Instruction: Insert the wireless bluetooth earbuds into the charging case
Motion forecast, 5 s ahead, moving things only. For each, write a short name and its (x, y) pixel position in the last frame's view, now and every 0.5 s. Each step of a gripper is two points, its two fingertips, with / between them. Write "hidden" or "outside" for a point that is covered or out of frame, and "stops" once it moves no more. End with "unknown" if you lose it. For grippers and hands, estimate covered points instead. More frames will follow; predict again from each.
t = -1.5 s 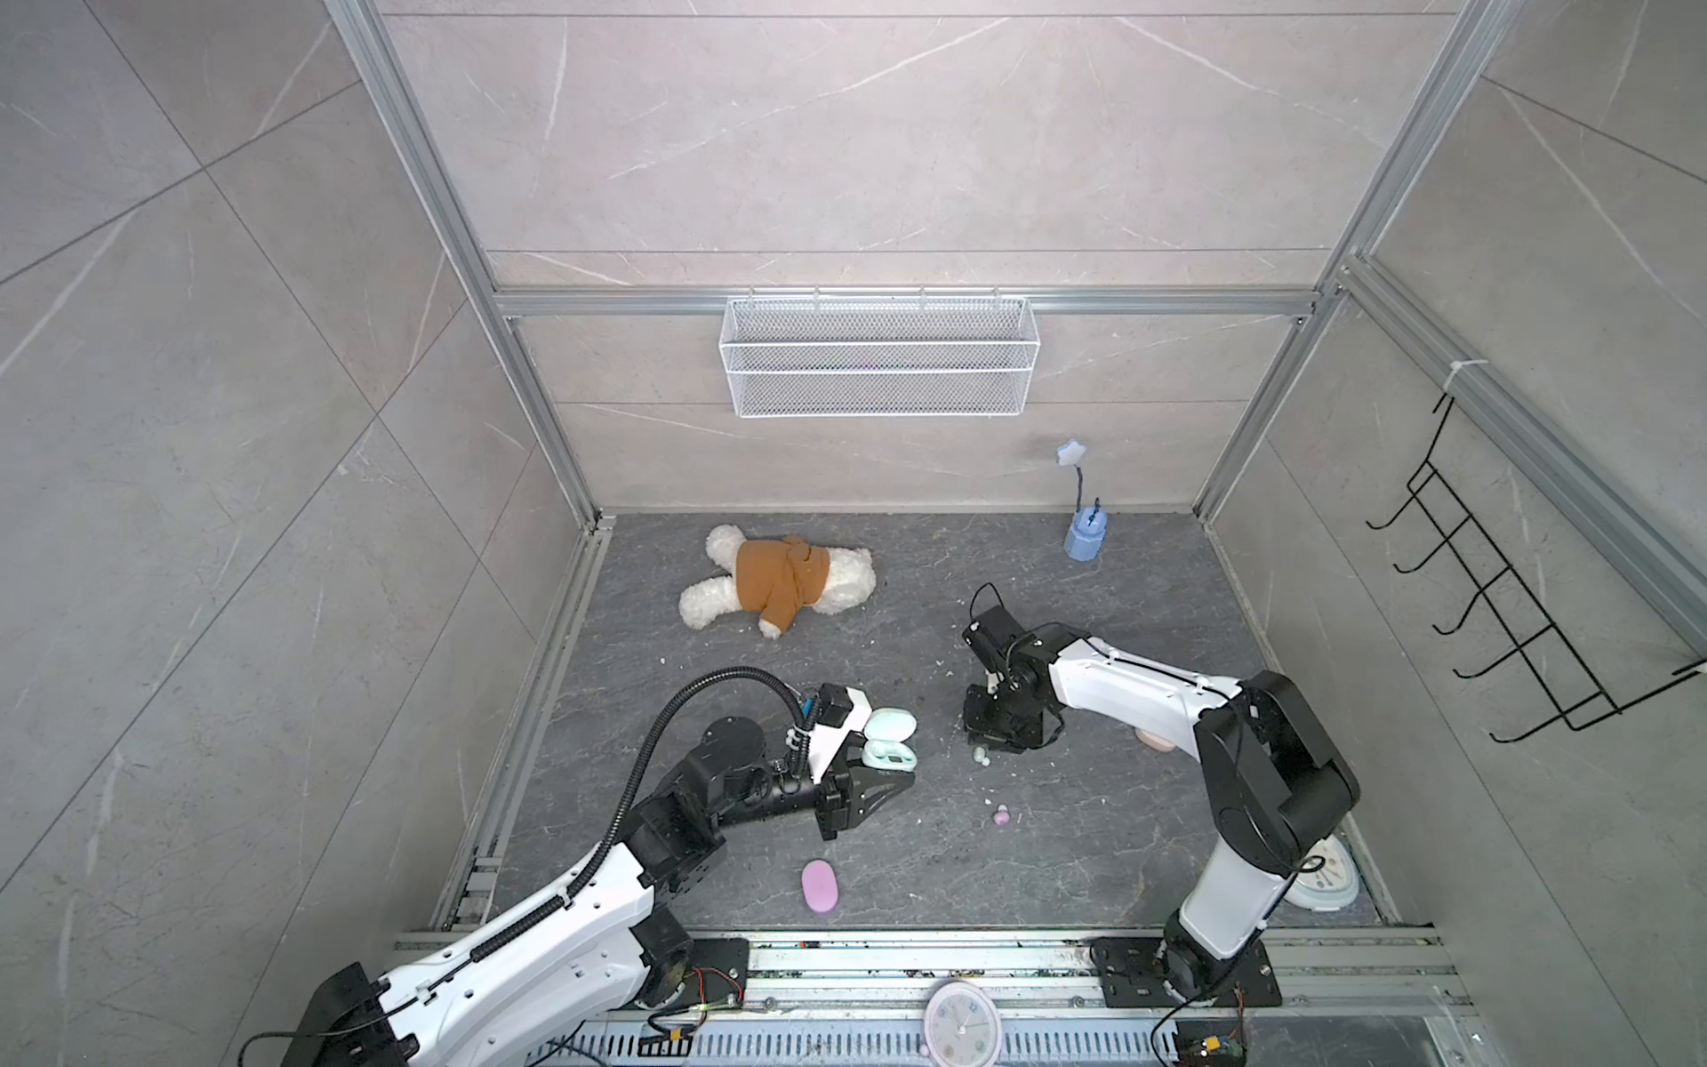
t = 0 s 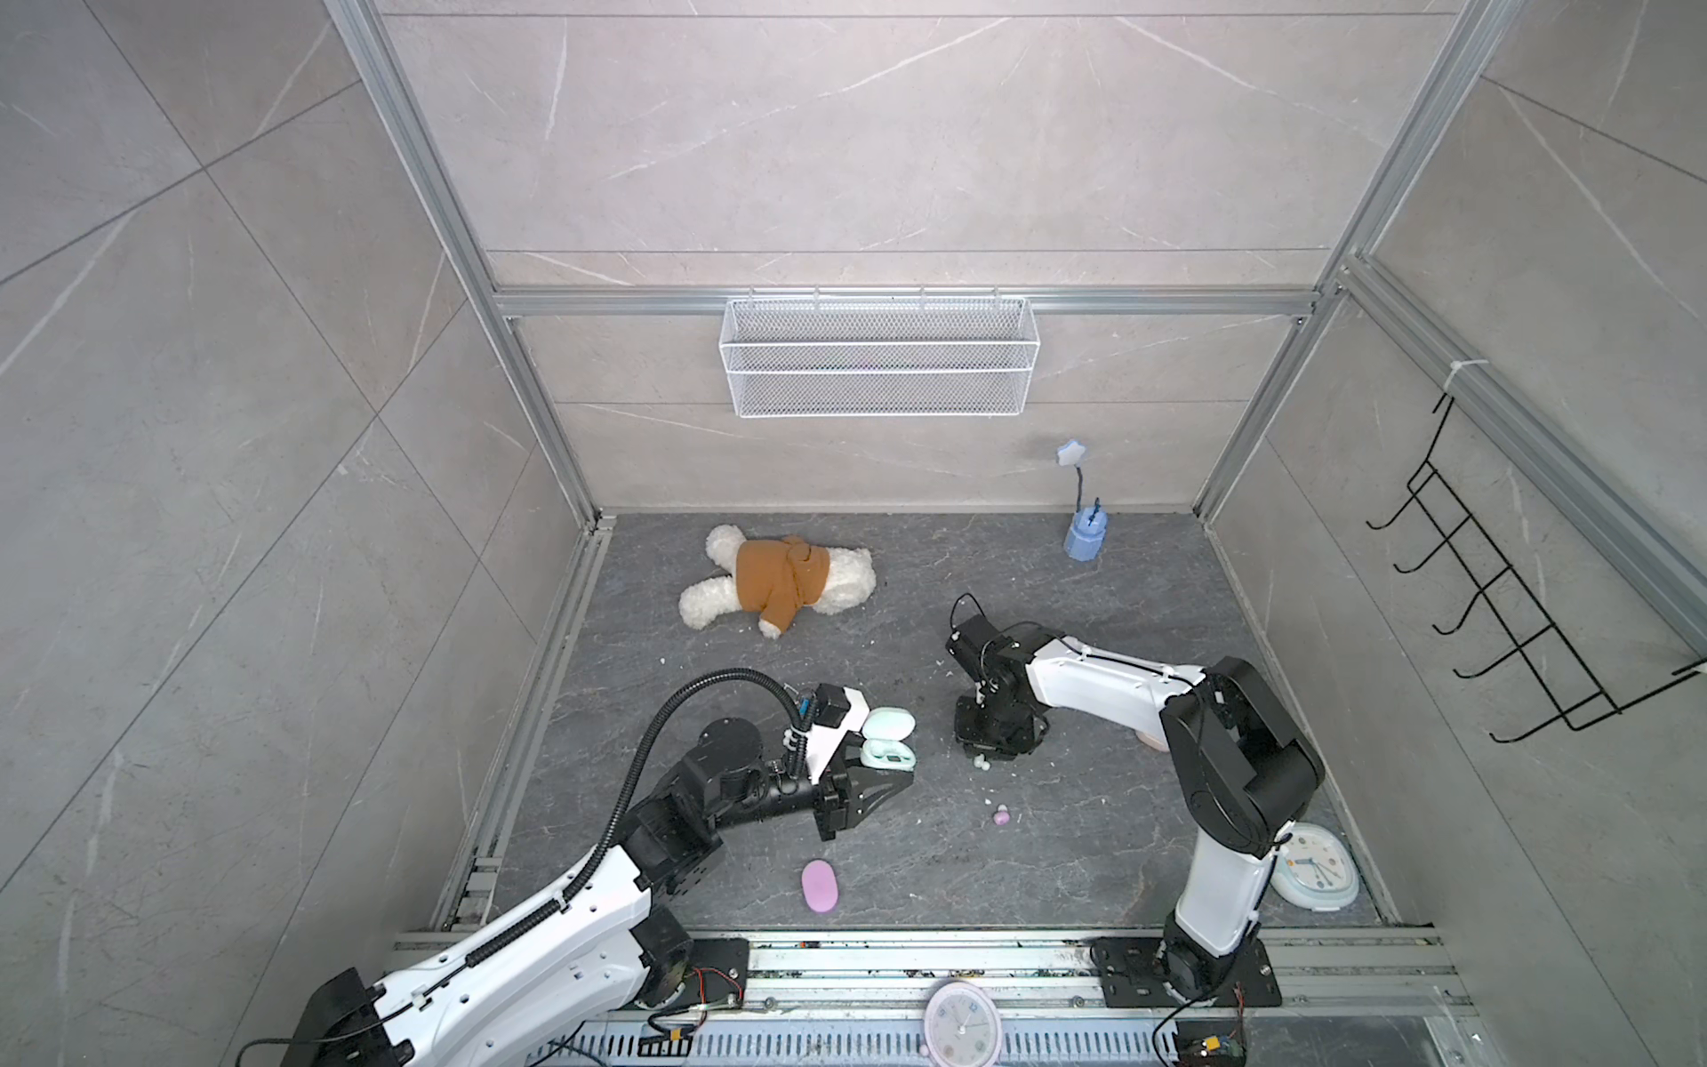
mint green charging case: (888, 742) (887, 742) (886, 742) (887, 742) (896, 737) (917, 715) (942, 687) (960, 678) stops
mint green earbud: (982, 760) (982, 761) (982, 762) (980, 762) (969, 736) (972, 710) (985, 696) stops
left gripper: (915, 779)/(907, 755) (914, 779)/(906, 755) (913, 779)/(905, 755) (912, 779)/(905, 755) (920, 774)/(915, 750) (940, 752)/(934, 728) (963, 725)/(958, 700) (979, 718)/(976, 694) stops
right gripper: (968, 752)/(990, 760) (969, 753)/(990, 761) (970, 754)/(990, 762) (971, 754)/(988, 760) (963, 727)/(974, 735) (965, 699)/(972, 709) (977, 682)/(982, 693) stops

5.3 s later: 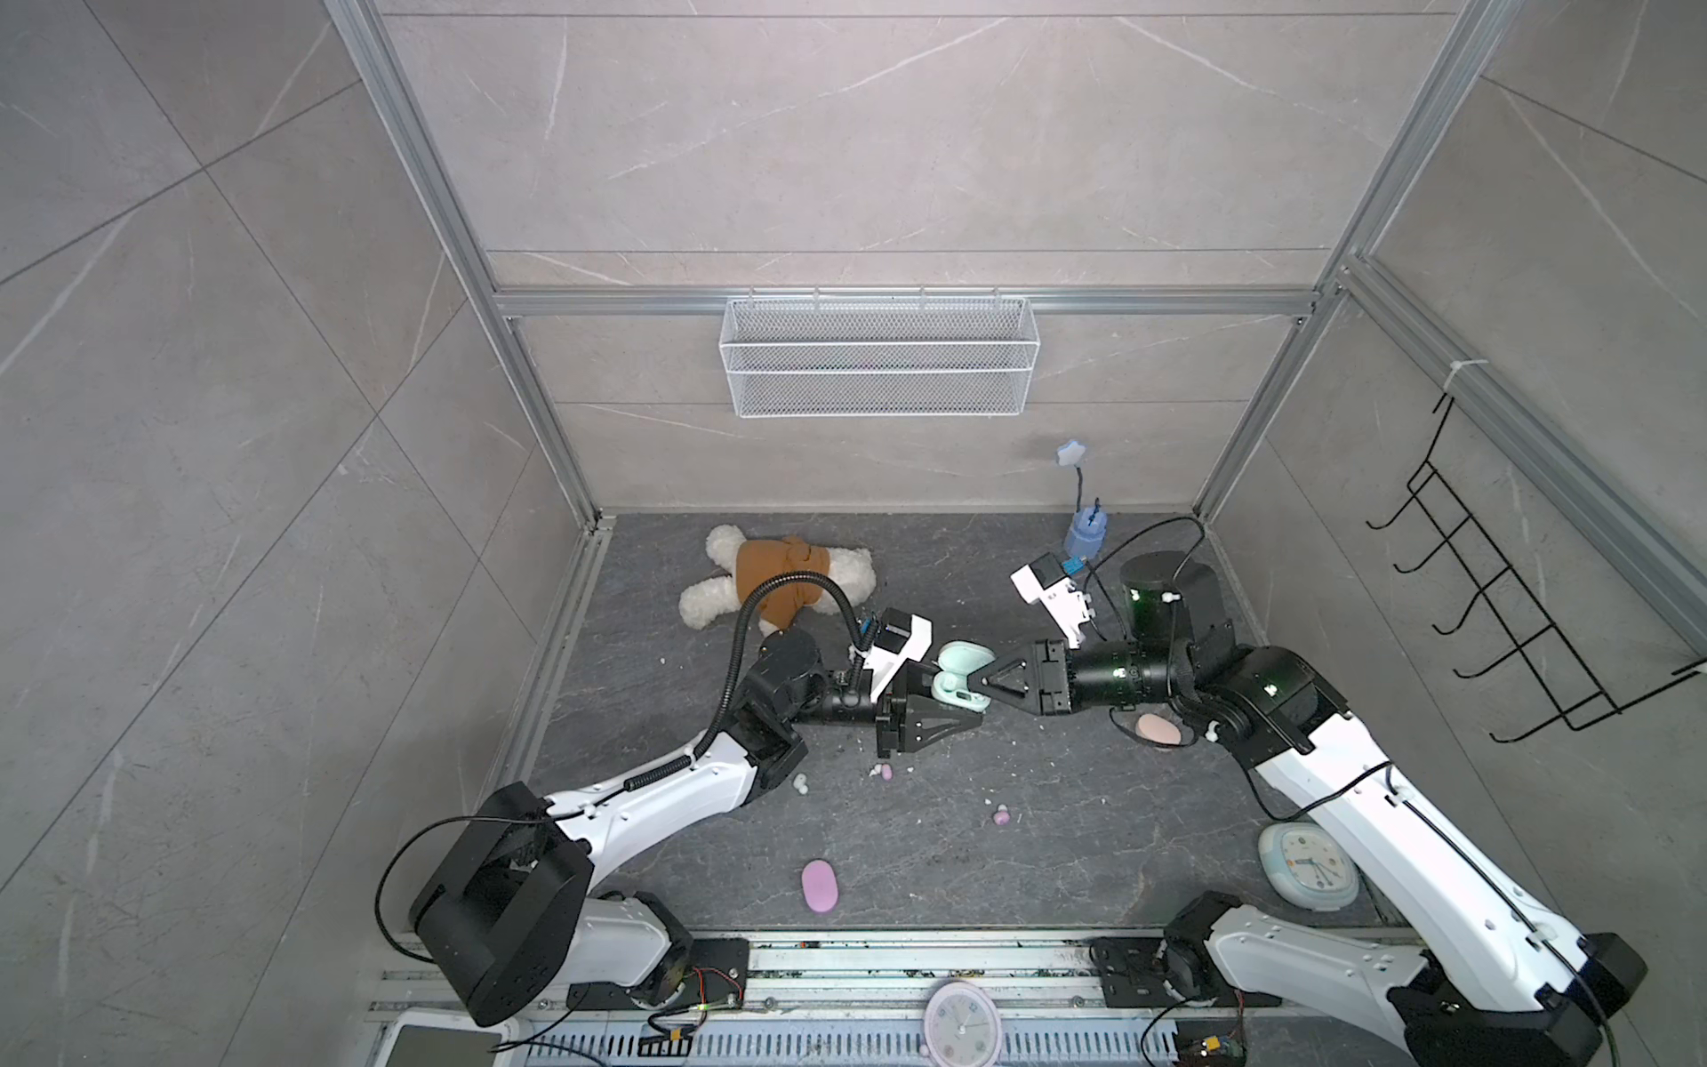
mint green charging case: (963, 678) (960, 672) (950, 686) (881, 707) (818, 707) (746, 647) (684, 618) stops
mint green earbud: (974, 696) (971, 696) (960, 704) (895, 722) (834, 720) (762, 656) (700, 624) stops
left gripper: (982, 720)/(979, 696) (982, 715)/(979, 691) (971, 726)/(968, 702) (909, 746)/(903, 722) (854, 742)/(842, 720) (786, 667)/(770, 651) (727, 634)/(711, 621) stops
right gripper: (968, 672)/(974, 688) (963, 670)/(968, 688) (1003, 686)/(998, 704) (969, 717)/(972, 729) (891, 743)/(896, 761) (833, 744)/(849, 760) (790, 749)/(811, 760) (775, 751)/(804, 762) (768, 761)/(808, 772) (771, 771)/(811, 779) (778, 774)/(810, 779)

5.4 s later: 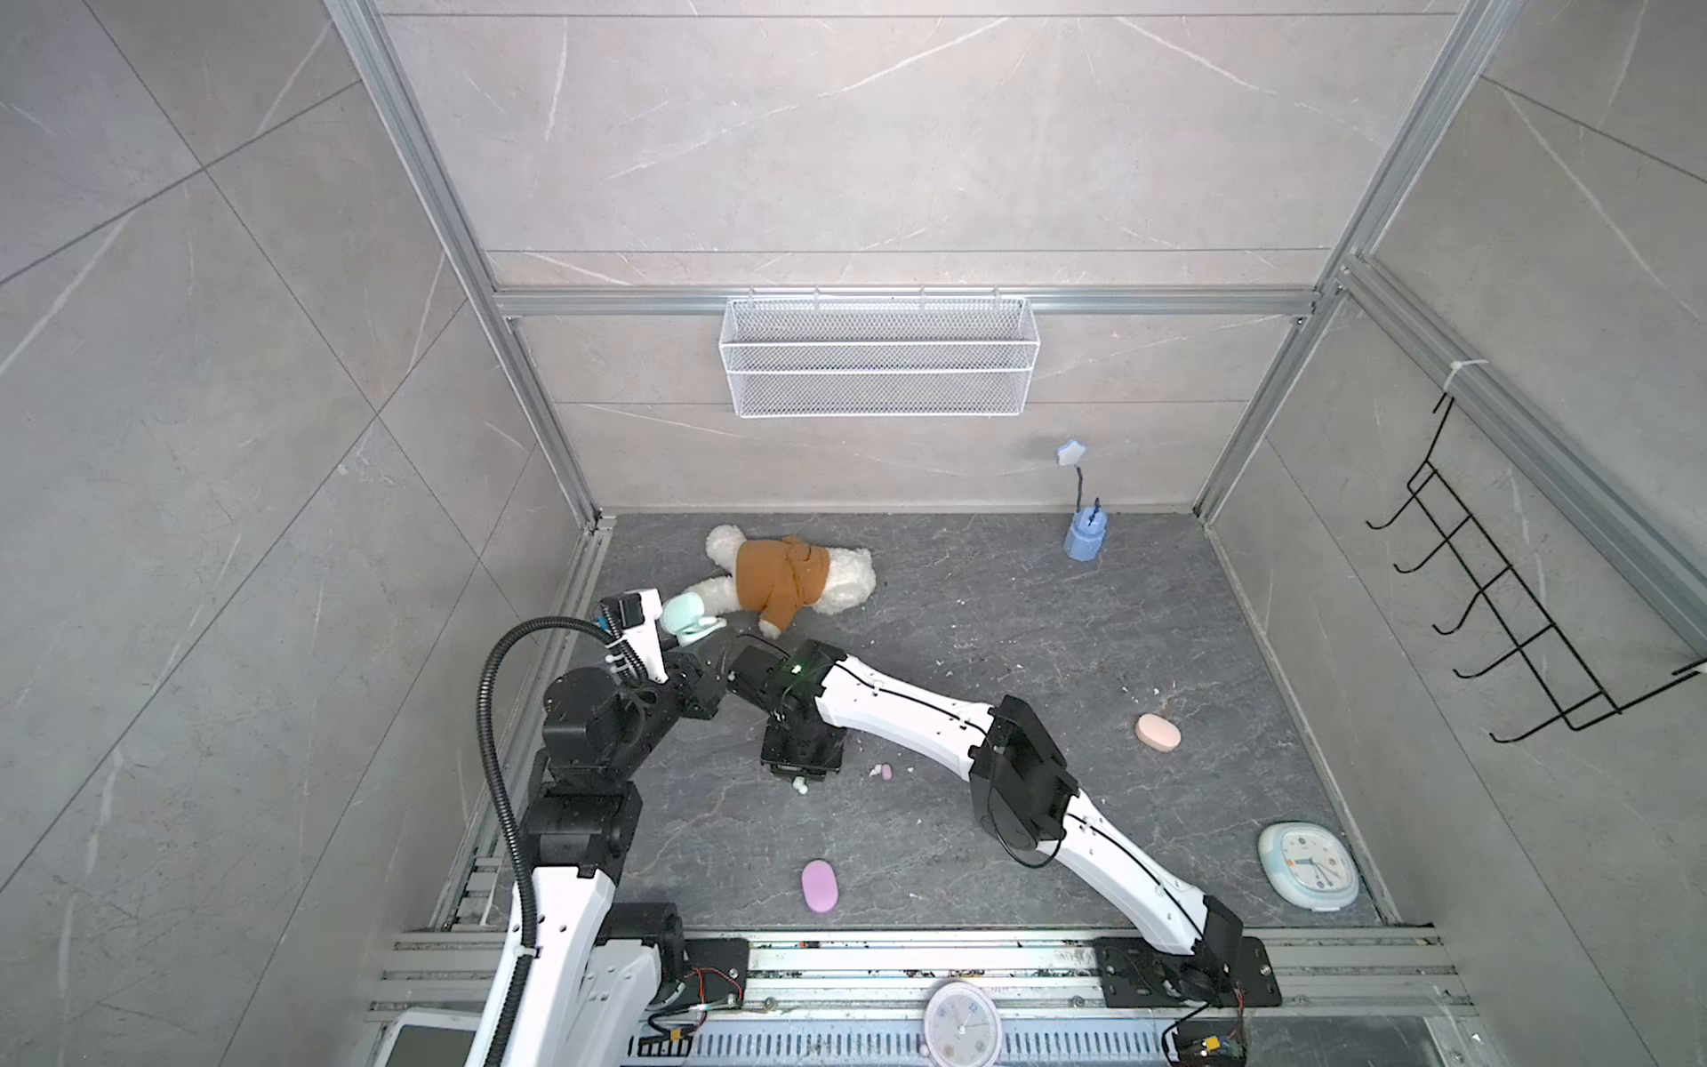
mint green charging case: (688, 622) (691, 622) (712, 624) (773, 638) (814, 631) (879, 651) (936, 658) (963, 652) stops
mint green earbud: (707, 627) (709, 627) (731, 632) (792, 648) (830, 646) (893, 667) (947, 676) (975, 670) stops
mint green earbud: (800, 784) (800, 784) (828, 761) (896, 736) (921, 714) (970, 682) (1001, 662) (988, 646) (969, 642) stops
left gripper: (733, 638)/(717, 624) (736, 638)/(720, 624) (755, 640)/(739, 627) (811, 664)/(798, 646) (846, 666)/(835, 646) (909, 688)/(900, 667) (961, 696)/(955, 674) (987, 691)/(982, 668) stops
right gripper: (784, 776)/(808, 779) (792, 776)/(808, 779) (818, 750)/(836, 755) (888, 723)/(904, 734) (915, 701)/(929, 711) (965, 668)/(976, 679) (998, 647)/(1004, 659) (983, 634)/(989, 646) (965, 631)/(971, 642) stops

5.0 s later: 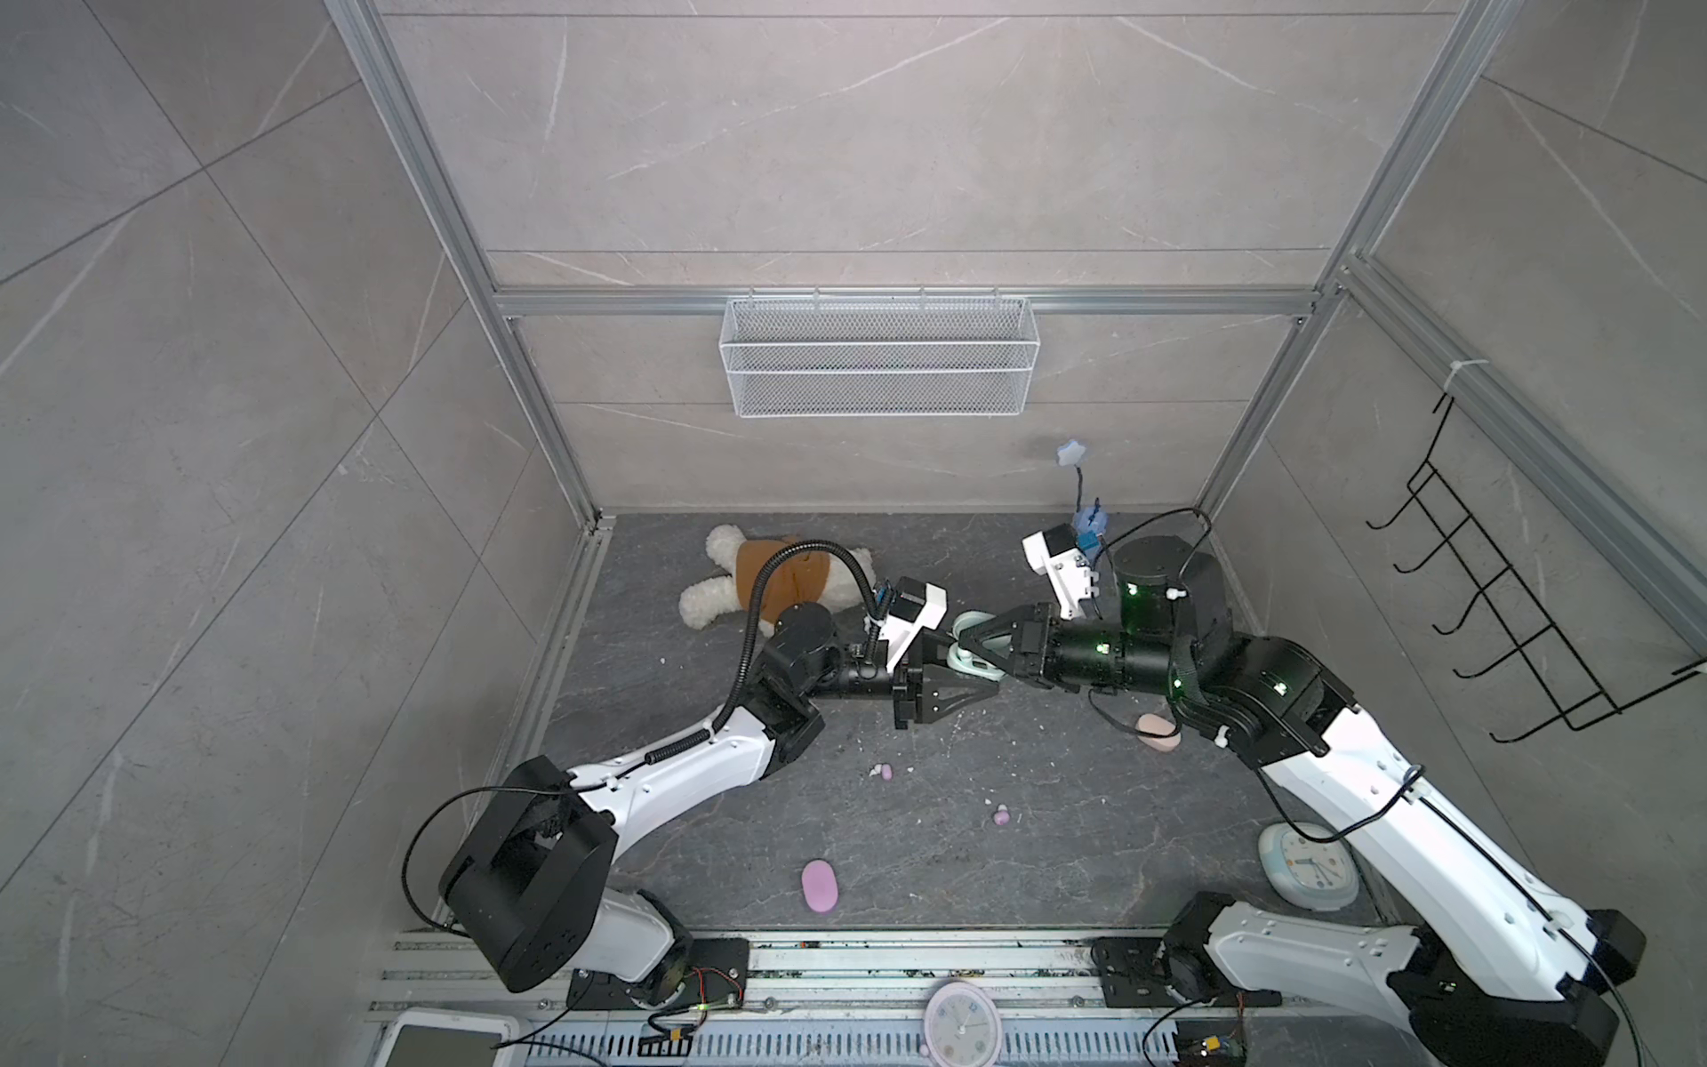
right gripper: (955, 632)/(960, 643) (952, 635)/(957, 646) (952, 638)/(957, 648) (954, 638)/(959, 649) (952, 636)/(957, 646) (950, 633)/(955, 643) (958, 632)/(963, 643) (1000, 619)/(1006, 630) (987, 600)/(992, 611) (976, 636)/(981, 646) (971, 654)/(979, 666)

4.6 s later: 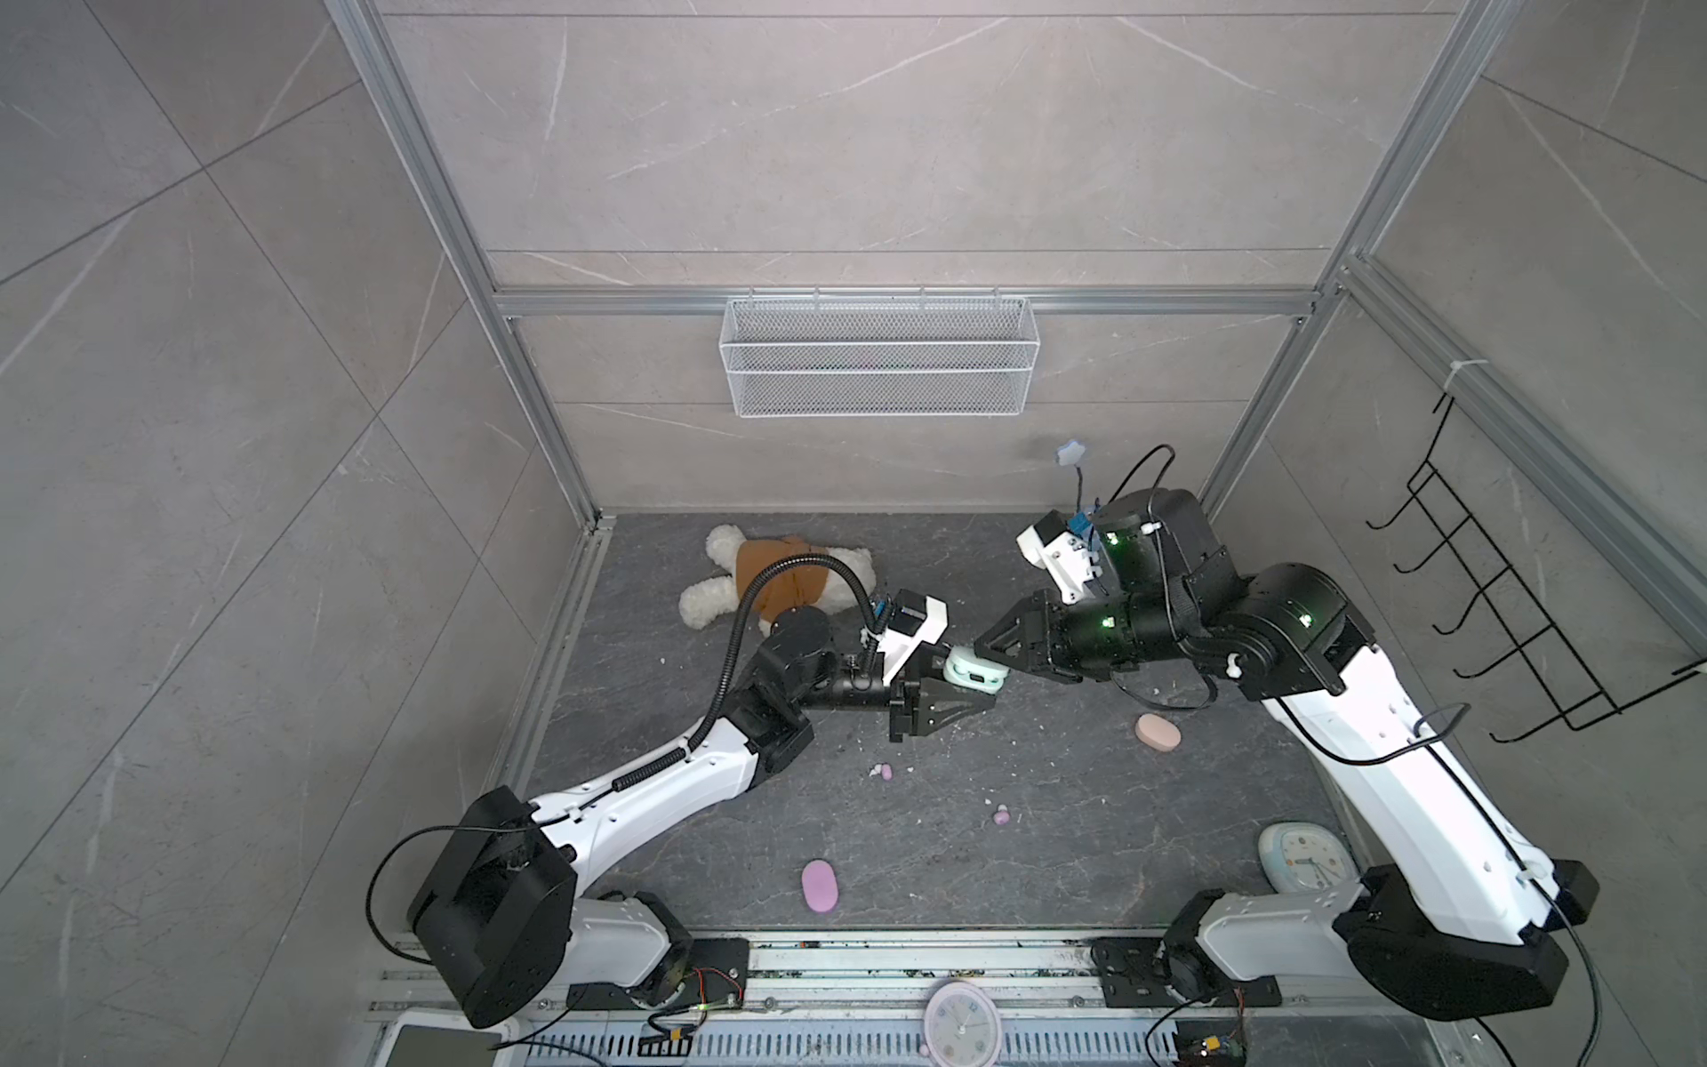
mint green charging case: (976, 670) (971, 675) (955, 688) (955, 698) (955, 702) (982, 690) (1074, 716) (1127, 759) (1134, 792) stops
left gripper: (995, 702)/(992, 678) (992, 704)/(990, 680) (974, 718)/(971, 691) (974, 723)/(971, 695) (974, 726)/(969, 693) (970, 732)/(951, 680) (943, 731)/(910, 691) (918, 717)/(883, 702) (904, 699)/(870, 699) (891, 688)/(856, 686) (840, 646)/(811, 656)
right gripper: (974, 643)/(979, 654) (971, 656)/(979, 670) (960, 664)/(982, 686) (956, 676)/(976, 703) (952, 682)/(972, 710) (966, 672)/(998, 700) (1053, 698)/(1090, 727) (1106, 739)/(1146, 772) (1110, 771)/(1158, 808) (1099, 768)/(1174, 824) (1035, 755)/(1051, 779)

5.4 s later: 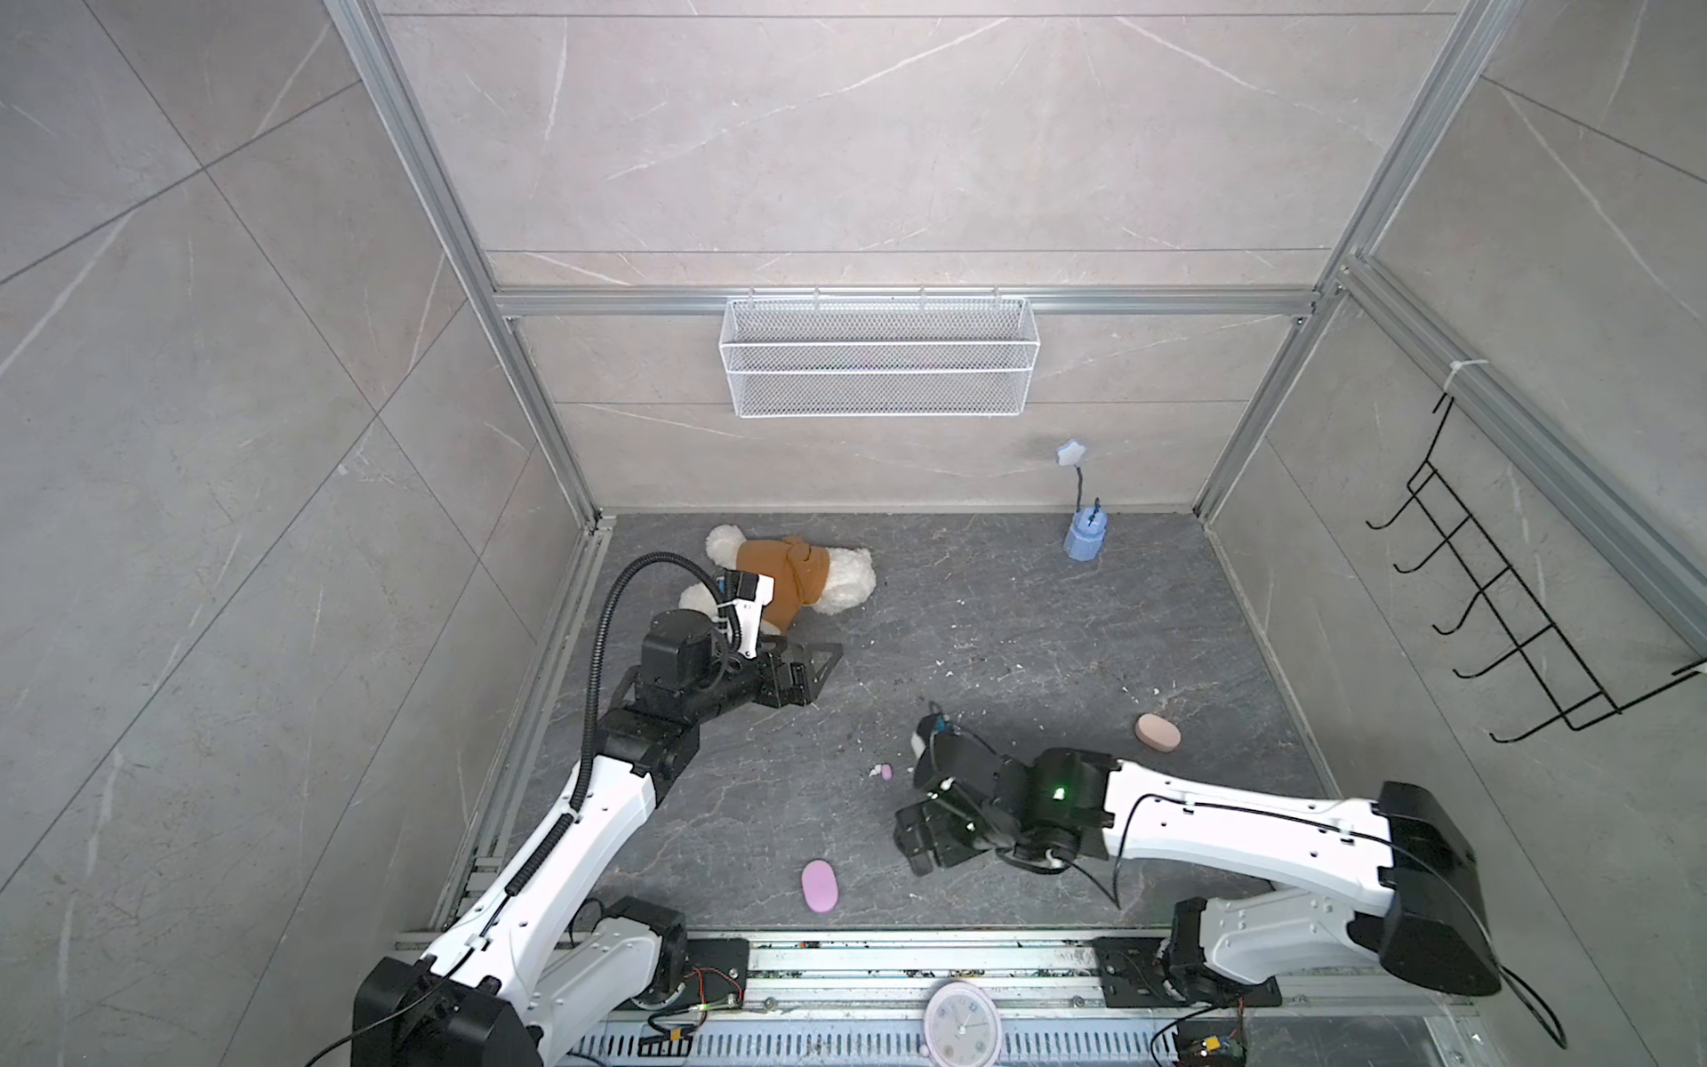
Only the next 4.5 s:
right gripper: (899, 835)/(923, 872) (825, 867)/(857, 914) (778, 893)/(815, 945) (790, 898)/(821, 938) (808, 883)/(833, 912) (793, 851)/(822, 892) (776, 838)/(803, 887) (782, 838)/(809, 885) stops

